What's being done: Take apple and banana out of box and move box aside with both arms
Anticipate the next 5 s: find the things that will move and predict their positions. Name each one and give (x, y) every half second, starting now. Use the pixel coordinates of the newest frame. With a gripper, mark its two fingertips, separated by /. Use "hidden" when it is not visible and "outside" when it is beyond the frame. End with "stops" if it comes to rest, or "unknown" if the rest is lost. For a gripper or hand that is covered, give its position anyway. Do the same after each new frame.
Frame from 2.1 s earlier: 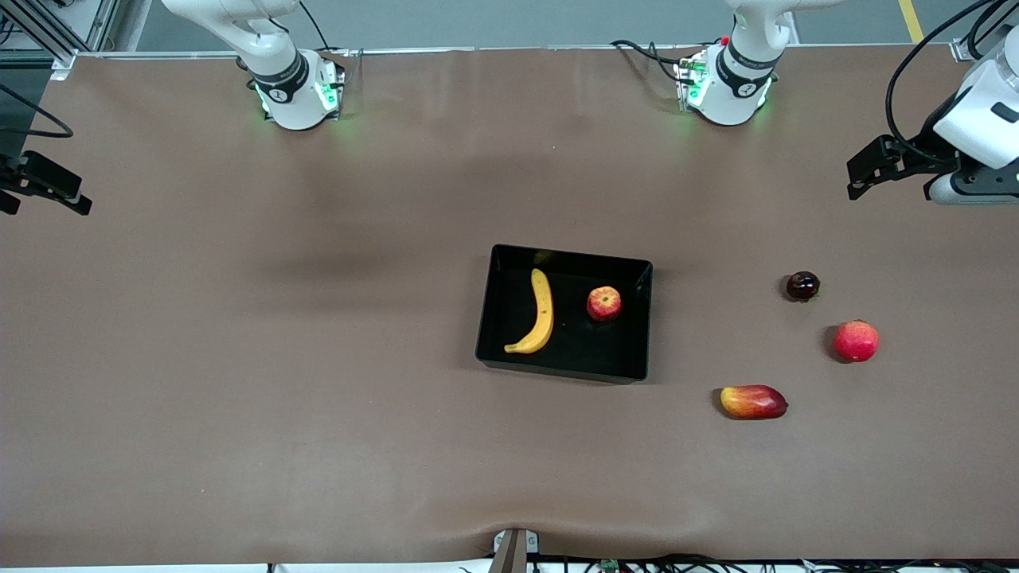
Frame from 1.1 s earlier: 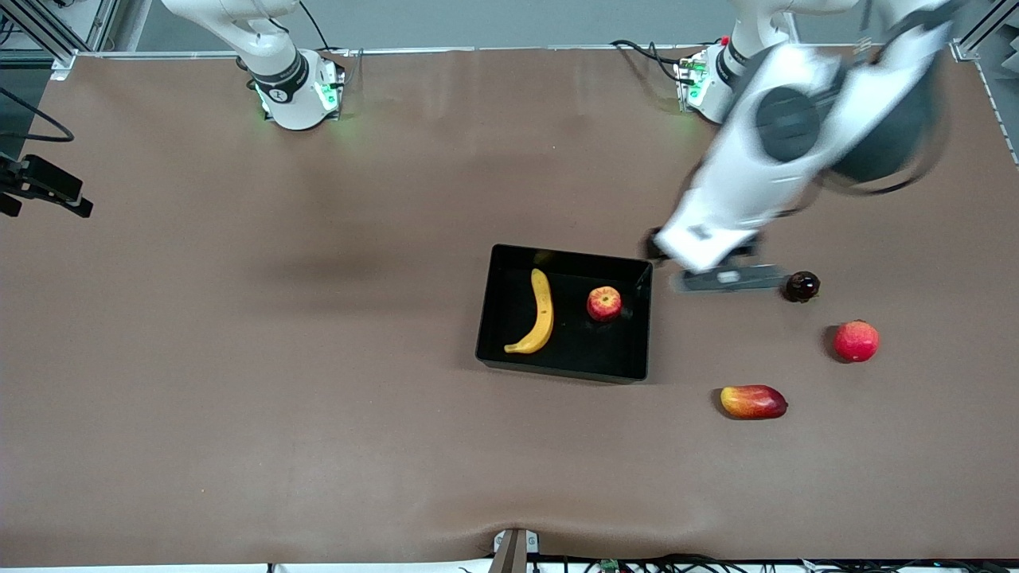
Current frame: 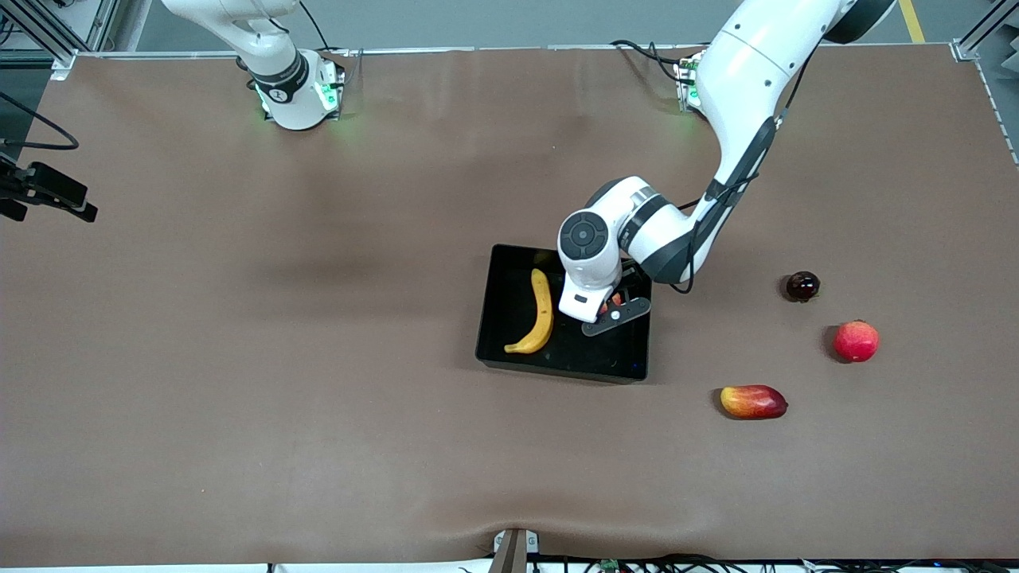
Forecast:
red-yellow apple: (603, 302) (616, 308) (692, 321) (755, 327) (760, 325) (756, 325) hidden (756, 325) stops
yellow banana: (538, 315) (538, 315) (538, 315) (538, 315) (538, 315) (538, 315) (538, 315) (536, 316) (532, 318) (529, 321) (512, 322)
robot's left gripper: (585, 306)/(624, 290) (592, 313)/(621, 301) (656, 328)/(691, 313) (760, 330)/(793, 317) (746, 326)/(775, 314) (734, 341)/(776, 325) (671, 320)/(718, 306) (548, 281)/(595, 275) (516, 294)/(559, 293) (508, 304)/(546, 305) (512, 310)/(528, 311)
robot's right gripper: (27, 215)/(92, 216) (29, 216)/(94, 217) (31, 217)/(96, 218) (31, 217)/(96, 218) (31, 217)/(96, 218) (33, 218)/(98, 219) (34, 218)/(98, 219) (34, 219)/(99, 219) (47, 230)/(109, 231) (58, 250)/(118, 253) (82, 291)/(136, 295)

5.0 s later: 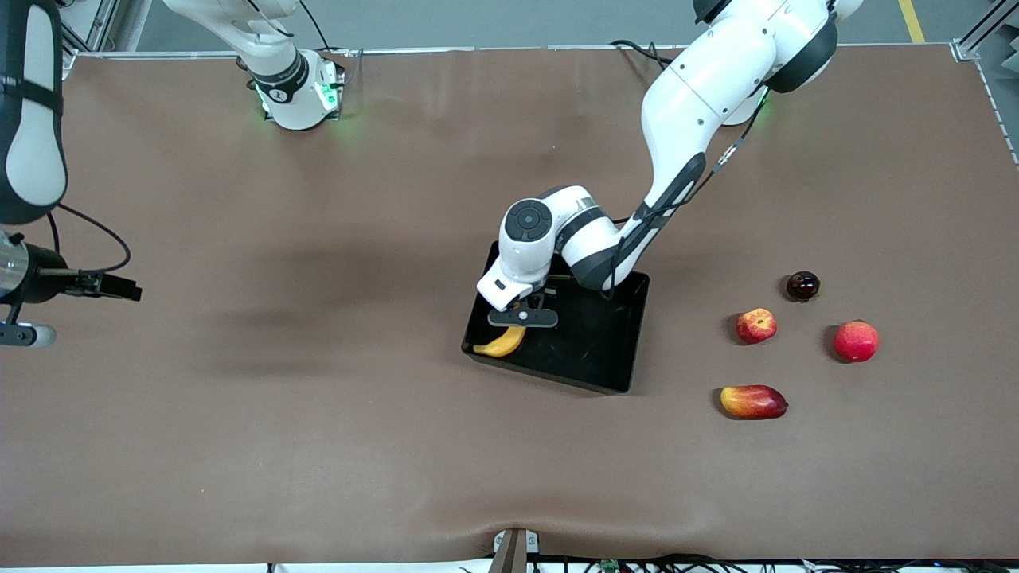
yellow banana: (511, 322) (538, 333) (616, 342) (739, 362) (794, 362) (804, 353) (805, 352) (826, 378) (828, 408) stops
black box: (557, 318) (556, 320) (556, 320) (556, 320) (556, 320) (556, 320) (558, 338) (527, 353) (397, 310) (280, 291) (219, 283)
robot's left gripper: (511, 309)/(528, 310) (535, 314)/(554, 313) (618, 319)/(640, 320) (746, 345)/(769, 346) (786, 347)/(808, 347) (801, 337)/(824, 336) (799, 339)/(819, 338) (819, 367)/(838, 364) (819, 396)/(834, 389) (823, 405)/(861, 387) (830, 378)/(884, 358)
robot's right gripper: (82, 290)/(137, 294) (103, 297)/(153, 307) (206, 293)/(254, 308) (340, 304)/(387, 313) (422, 321)/(464, 334) (467, 322)/(491, 330) (473, 332)/(476, 333) (436, 343)/(439, 343) (296, 316)/(299, 316) (170, 311)/(173, 311) (130, 309)/(132, 308)

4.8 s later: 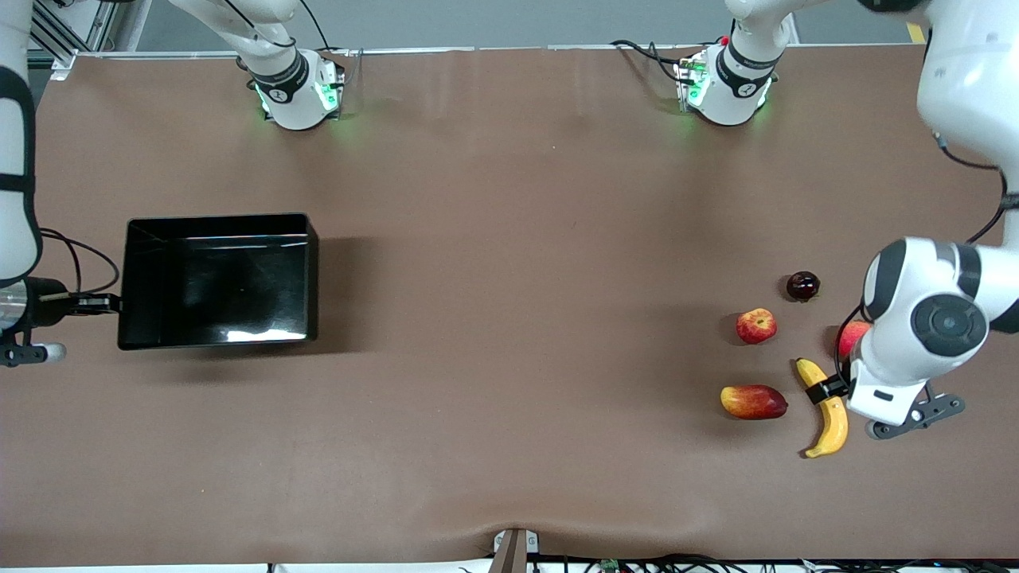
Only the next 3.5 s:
robot's left gripper: (822, 396)/(870, 377) (840, 346)/(897, 327) (885, 296)/(951, 282) (898, 252)/(967, 243) (891, 220)/(958, 211) (868, 214)/(934, 207) stops
robot's right gripper: (127, 308)/(129, 307) (139, 307)/(142, 307) (140, 306)/(143, 305) (123, 306)/(150, 300) (54, 319)/(93, 308) (22, 304)/(67, 290) (16, 266)/(75, 254) (28, 243)/(91, 235)

